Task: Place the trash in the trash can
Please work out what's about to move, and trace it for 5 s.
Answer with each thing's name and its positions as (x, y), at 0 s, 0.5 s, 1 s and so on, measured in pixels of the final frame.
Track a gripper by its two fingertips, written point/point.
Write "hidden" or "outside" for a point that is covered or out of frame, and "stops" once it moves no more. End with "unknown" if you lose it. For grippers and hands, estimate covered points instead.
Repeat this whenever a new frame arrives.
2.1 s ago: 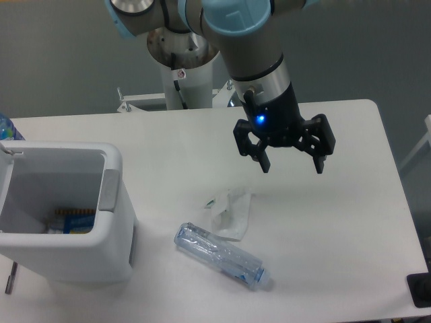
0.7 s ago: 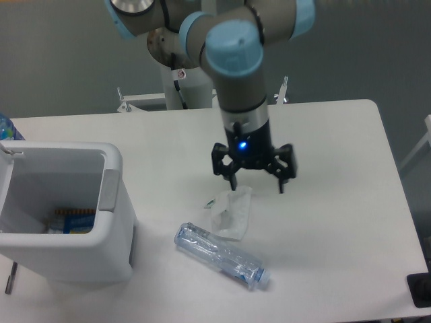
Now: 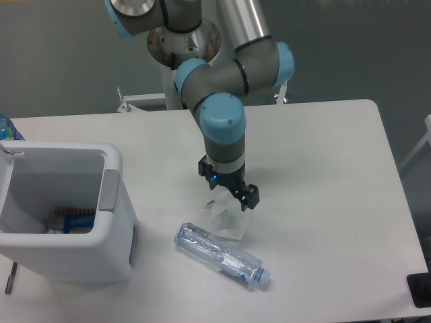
white crumpled plastic wrapper: (230, 213) (230, 213) (232, 213) (239, 212) (239, 212) (179, 202) (118, 192) (72, 187) (73, 199) (75, 211) (75, 213)
gripper: (244, 208)/(215, 188) (238, 212)/(209, 196) (224, 205)/(224, 205) (228, 198)/(228, 198) (224, 194)/(224, 194) (171, 171)/(171, 171) (95, 161)/(95, 161) (60, 162)/(57, 160) (88, 172)/(35, 141) (170, 199)/(114, 195) (237, 202)/(192, 217)

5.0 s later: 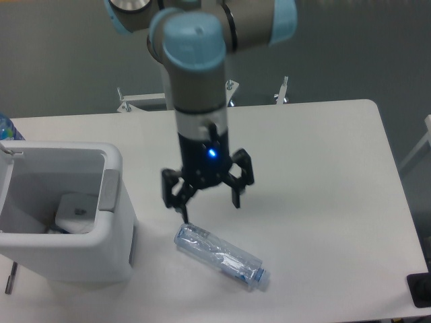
clear plastic bottle: (221, 255) (221, 255) (221, 255) (221, 255) (221, 255) (221, 255) (221, 255) (222, 252) (225, 245) (223, 243) (224, 240)
gripper: (237, 202)/(192, 217) (271, 237)/(236, 259) (288, 252)/(258, 276) (287, 258)/(261, 285) (288, 262)/(264, 289) (284, 265)/(262, 290) (280, 271)/(264, 290) (274, 274)/(260, 291) (271, 278)/(262, 289) (267, 278)/(260, 286) (271, 276)/(265, 284)

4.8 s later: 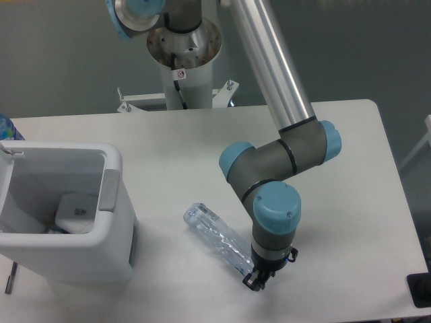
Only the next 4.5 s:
clear plastic bottle: (223, 242) (225, 238) (230, 229) (237, 215) (208, 183) (158, 179) (94, 188) (66, 198) (84, 214) (84, 214)
gripper: (269, 277)/(263, 285) (272, 274)/(266, 281) (289, 272)/(282, 279) (298, 247)/(288, 253) (273, 202)/(260, 206) (202, 207)/(187, 209) (112, 219)/(95, 220) (85, 233)/(64, 234) (100, 236)/(30, 234) (152, 234)/(84, 234)

